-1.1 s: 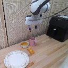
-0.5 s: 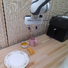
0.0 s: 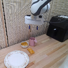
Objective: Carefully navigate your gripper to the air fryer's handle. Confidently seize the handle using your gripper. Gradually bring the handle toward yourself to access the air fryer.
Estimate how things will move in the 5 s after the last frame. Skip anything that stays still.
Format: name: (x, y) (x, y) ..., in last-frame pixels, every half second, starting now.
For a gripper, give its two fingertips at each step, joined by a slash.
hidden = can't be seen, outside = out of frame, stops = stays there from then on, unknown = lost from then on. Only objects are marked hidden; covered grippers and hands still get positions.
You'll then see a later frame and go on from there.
gripper: (37, 29)/(30, 28) (38, 28)/(32, 28) (39, 29)/(34, 28) (41, 30)/(36, 28) (45, 31)/(41, 29) (49, 31)/(45, 29) (51, 32)/(48, 30) (53, 33)/(49, 32) (54, 34)/(50, 32) (56, 33)/(52, 31) (57, 32)/(53, 31)

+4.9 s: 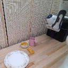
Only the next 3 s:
black air fryer drawer: (56, 32) (56, 32) (56, 32) (55, 33) (55, 34) (53, 34) (52, 35)
gripper: (57, 32)/(52, 30) (56, 32)/(54, 31) (56, 32)/(54, 31) (55, 33)/(53, 32) (54, 34)/(52, 33) (53, 35)/(50, 34) (50, 36)/(48, 36)

